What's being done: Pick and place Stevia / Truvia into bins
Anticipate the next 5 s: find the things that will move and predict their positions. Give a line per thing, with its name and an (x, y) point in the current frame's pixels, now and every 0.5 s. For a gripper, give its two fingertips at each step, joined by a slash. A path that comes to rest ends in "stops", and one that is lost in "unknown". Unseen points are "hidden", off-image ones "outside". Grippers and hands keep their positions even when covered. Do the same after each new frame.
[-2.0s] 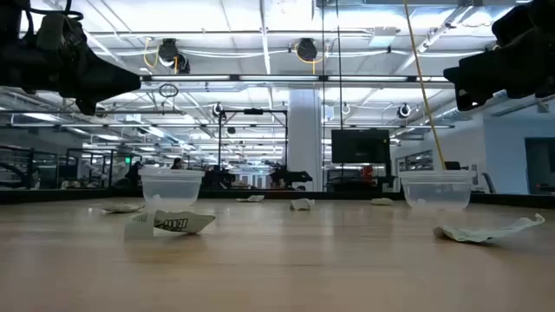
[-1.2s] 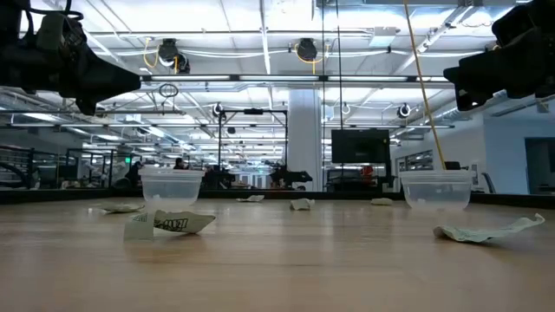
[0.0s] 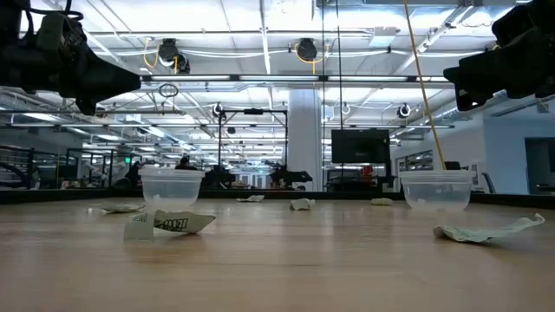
robot's left gripper: (141, 84)/(140, 79) (141, 84)/(140, 79) (141, 84)/(140, 79) (141, 84)/(140, 79) (141, 84)/(140, 79) (141, 83)/(140, 77) (142, 78)/(141, 71) (142, 71)/(141, 62) (143, 36)/(143, 28) (178, 53)/(181, 48) (195, 54)/(199, 49)
robot's right gripper: (459, 86)/(446, 93) (459, 86)/(447, 93) (459, 86)/(446, 93) (459, 86)/(447, 93) (459, 86)/(447, 93) (459, 85)/(446, 92) (454, 75)/(442, 84) (427, 66)/(424, 72) (375, 94)/(376, 94) (378, 149)/(377, 148) (377, 187)/(376, 185)

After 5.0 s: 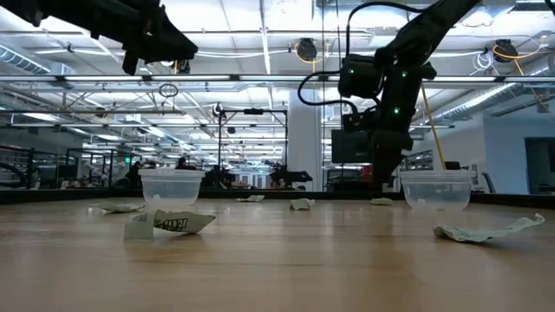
small sweetener packet: (382, 201) (382, 201) (382, 201) (382, 201) (382, 201) (386, 201) (386, 201) (386, 201) (403, 159) (423, 148) (440, 195)
robot's right gripper: (377, 187)/(376, 185) (376, 173)/(376, 173) (378, 186)/(378, 184) (386, 199)/(386, 195) (380, 196)/(380, 196) (383, 196)/(383, 195) (388, 196)/(388, 194) (388, 195)/(388, 195) (389, 148)/(389, 148) (451, 142)/(451, 142) (438, 166)/(438, 165)

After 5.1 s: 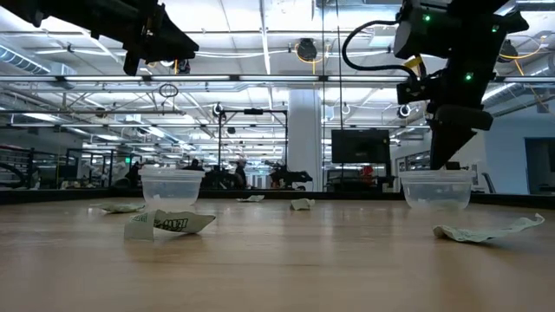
pale sweetener packet: (251, 198) (251, 198) (251, 198) (251, 198) (251, 198) (250, 198) (247, 195) (221, 165) (179, 152) (168, 192) (169, 203)
robot's left gripper: (196, 54)/(199, 47) (218, 68)/(221, 62) (244, 128)/(249, 127) (256, 183)/(261, 183) (248, 191)/(253, 191) (242, 199)/(248, 199) (242, 202)/(243, 202) (220, 156)/(220, 156) (171, 157)/(171, 157) (165, 174)/(167, 174) (166, 174)/(169, 174)
robot's right gripper: (434, 165)/(433, 163) (378, 143)/(379, 142) (364, 134)/(364, 132) (360, 132)/(360, 130) (360, 131)/(361, 130) (360, 132)/(361, 130) (362, 133)/(363, 132) (361, 132)/(361, 131) (360, 131)/(361, 130) (352, 125)/(352, 125) (315, 150)/(311, 150)

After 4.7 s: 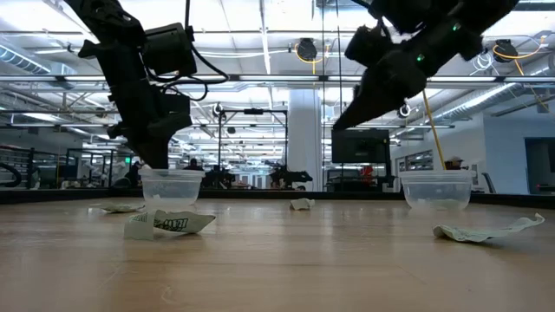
crumpled sweetener packet: (302, 205) (302, 205) (302, 205) (302, 206) (333, 169) (372, 138) (417, 171) (437, 189) (440, 195) stops
robot's left gripper: (166, 174)/(167, 174) (168, 172)/(175, 173) (187, 153)/(197, 150) (211, 123)/(220, 117) (212, 122)/(221, 116) (211, 123)/(220, 117) (214, 121)/(223, 115) (224, 113)/(233, 106) (230, 105)/(234, 95) (153, 129)/(158, 120) (95, 196)/(108, 192)
robot's right gripper: (337, 126)/(335, 127) (311, 165)/(307, 164) (307, 203)/(303, 196) (311, 209)/(308, 204) (311, 199)/(310, 199) (390, 114)/(390, 114) (430, 158)/(430, 158) (432, 174)/(433, 174) (407, 144)/(407, 146) (380, 87)/(380, 90) (371, 64)/(371, 68)

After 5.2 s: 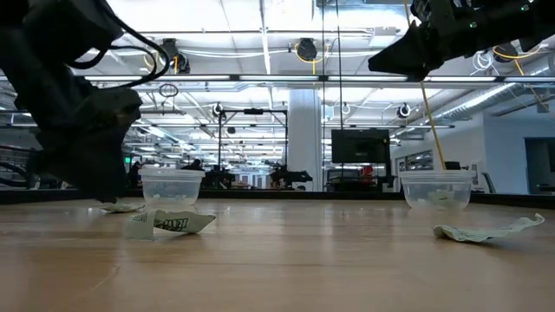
pale green sweetener packet: (121, 208) (122, 208) (136, 193) (177, 143) (170, 163) (163, 194) stops
robot's left gripper: (114, 201)/(126, 193) (113, 207)/(122, 202) (128, 204)/(129, 204) (198, 119)/(198, 119) (173, 156)/(173, 156) (166, 171)/(170, 171) (203, 127)/(209, 121) (90, 76)/(79, 53) outside outside outside

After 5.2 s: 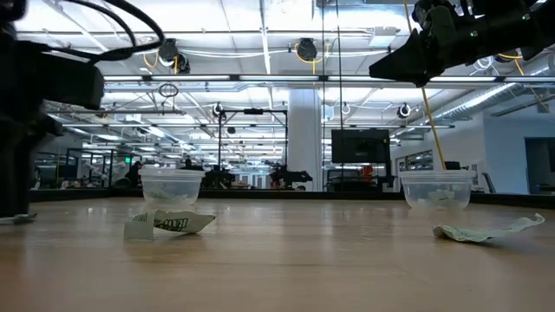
pale green sweetener packet: (12, 218) (105, 184) (163, 158) (173, 187) (174, 197) stops
pale green sweetener packet: hidden hidden hidden hidden hidden hidden hidden hidden hidden (487, 177) (426, 129)
robot's left gripper: (18, 213)/(4, 217) (112, 181)/(112, 182) (166, 147)/(167, 148) (175, 170)/(176, 171) (214, 141)/(217, 140) (236, 107)/(238, 105) (244, 98)/(246, 96) (244, 99)/(245, 96) (244, 99)/(245, 97) stops
robot's right gripper: (371, 69)/(372, 73) (371, 68)/(371, 72) (370, 62)/(370, 66) (371, 66)/(370, 70) (358, 43)/(352, 48) (455, 102)/(449, 110) (544, 162)/(543, 162) outside outside (466, 147)/(466, 147) (443, 147)/(443, 147)

